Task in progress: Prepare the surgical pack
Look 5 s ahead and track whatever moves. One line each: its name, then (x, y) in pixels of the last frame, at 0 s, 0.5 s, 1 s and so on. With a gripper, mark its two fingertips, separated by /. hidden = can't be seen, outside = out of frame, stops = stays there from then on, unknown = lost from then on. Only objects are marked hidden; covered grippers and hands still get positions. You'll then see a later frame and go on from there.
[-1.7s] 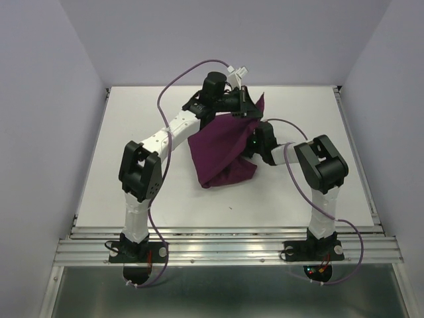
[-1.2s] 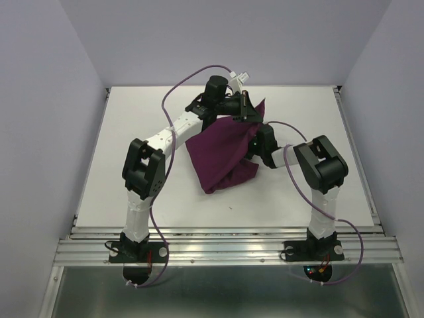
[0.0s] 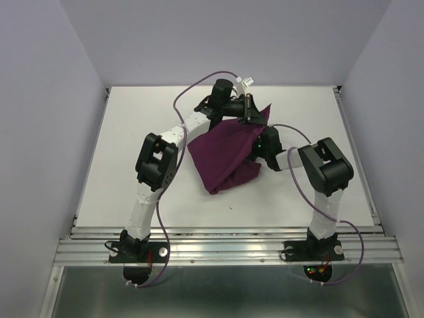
purple surgical drape: (225, 152) (225, 151) (225, 152) (225, 154) (225, 154) (227, 154) (230, 154) (233, 155) stops
left gripper: (267, 121)/(265, 124) (266, 119)/(264, 122) (258, 111)/(255, 114) (248, 102)/(244, 106) (182, 156)/(180, 163) (194, 155)/(192, 161) (204, 153)/(202, 159) (207, 146)/(204, 151) (205, 140)/(203, 146) (201, 147)/(200, 152) (208, 156)/(205, 163)
right gripper: (248, 154)/(251, 158) (254, 145)/(260, 153) (265, 148)/(271, 156) (278, 154)/(282, 160) (255, 127)/(259, 131) (246, 135)/(250, 139) (241, 140)/(245, 145) (247, 147)/(251, 152) (256, 148)/(262, 154) (264, 153)/(271, 159) (268, 163)/(273, 169)

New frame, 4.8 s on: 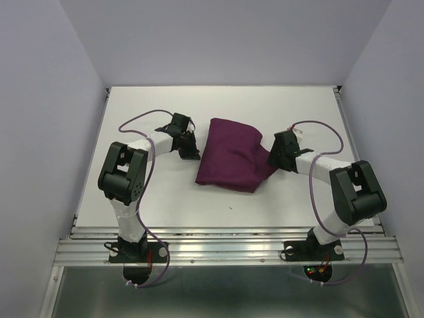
left gripper: (200, 154)/(199, 159) (220, 160)/(214, 170) (241, 165)/(228, 181) (259, 179)/(239, 195) (266, 185)/(243, 197) (267, 184)/(244, 193) (268, 179)/(247, 190) (268, 177)/(248, 189) stops
right gripper: (268, 161)/(272, 166) (269, 167)/(275, 172) (271, 172)/(277, 178) (270, 183)/(277, 188) (264, 187)/(270, 192) (260, 187)/(267, 192) (258, 186)/(265, 191) (257, 186)/(265, 190) (257, 185)/(264, 190) (256, 185)/(263, 189) (263, 183)/(269, 189)

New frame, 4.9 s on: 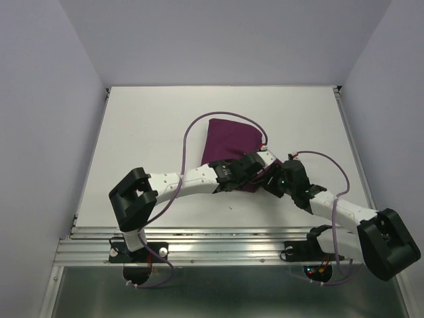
purple surgical drape: (235, 157) (235, 157) (235, 157) (235, 157) (235, 157) (235, 156) (235, 156) (236, 154) (241, 156) (245, 158) (248, 159)
left gripper: (266, 176)/(246, 188) (265, 174)/(246, 187) (237, 143)/(225, 163) (191, 137)/(186, 145) (192, 137)/(188, 146) (193, 138)/(188, 147) (193, 140)/(189, 148) (199, 143)/(195, 150) (212, 147)/(209, 153) (215, 140)/(211, 146) (217, 133)/(214, 139)
right gripper: (261, 184)/(267, 189) (270, 180)/(276, 187) (275, 157)/(280, 163) (268, 153)/(274, 158) (266, 153)/(274, 158) (262, 158)/(268, 164) (266, 157)/(271, 162) (272, 153)/(276, 158) (274, 158)/(278, 163) stops

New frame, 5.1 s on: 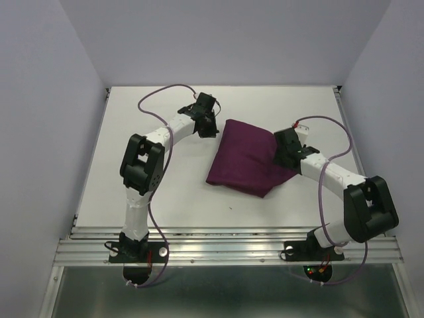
left gripper: (218, 132)/(214, 137) (224, 128)/(220, 133) (232, 124)/(229, 129) (227, 126)/(223, 131) (209, 134)/(205, 139) (222, 141)/(219, 146) (216, 141)/(213, 147) (212, 143)/(209, 149) (214, 149)/(211, 155) (218, 153)/(214, 159) (220, 155)/(216, 160)
right gripper: (274, 160)/(279, 165) (265, 151)/(270, 155) (261, 150)/(266, 154) (265, 152)/(271, 157) (275, 158)/(280, 162) (259, 167)/(264, 171) (265, 165)/(270, 169) (267, 166)/(272, 170) (259, 180)/(265, 185) (258, 184)/(263, 188) (261, 184)/(266, 187)

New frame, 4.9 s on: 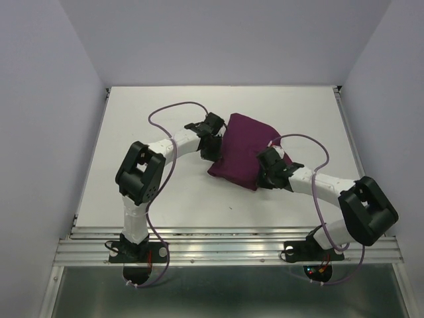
purple surgical drape: (248, 152) (248, 153) (244, 153) (240, 154) (236, 154) (235, 154) (235, 154) (235, 154) (235, 153) (232, 152) (227, 149)
left gripper: (221, 156)/(217, 161) (215, 154)/(211, 159) (214, 149)/(210, 154) (213, 142)/(209, 146) (213, 135)/(208, 138) (224, 138)/(220, 141) (246, 147)/(242, 150) (259, 155)/(252, 159) (256, 157)/(248, 161) (250, 154)/(245, 156) (241, 144)/(237, 146)
right gripper: (258, 184)/(263, 187) (266, 176)/(271, 180) (265, 164)/(271, 169) (264, 153)/(269, 157) (263, 141)/(267, 146) (258, 136)/(263, 140) (272, 142)/(277, 147) (292, 155)/(298, 161) (284, 161)/(290, 166) (267, 162)/(273, 167) (249, 156)/(253, 161)

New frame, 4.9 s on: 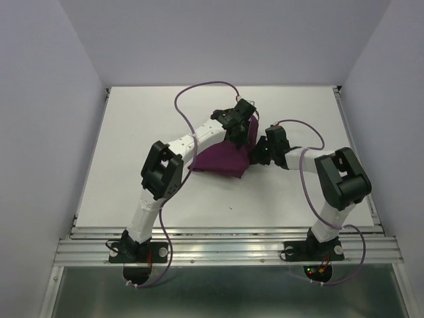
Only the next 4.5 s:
right gripper: (250, 157)/(254, 162) (248, 153)/(252, 159) (248, 156)/(254, 163) (237, 172)/(244, 178) (237, 169)/(242, 175) (236, 167)/(240, 173) (235, 166)/(239, 171) (236, 165)/(240, 169) (244, 161)/(248, 166) (252, 158)/(255, 162)

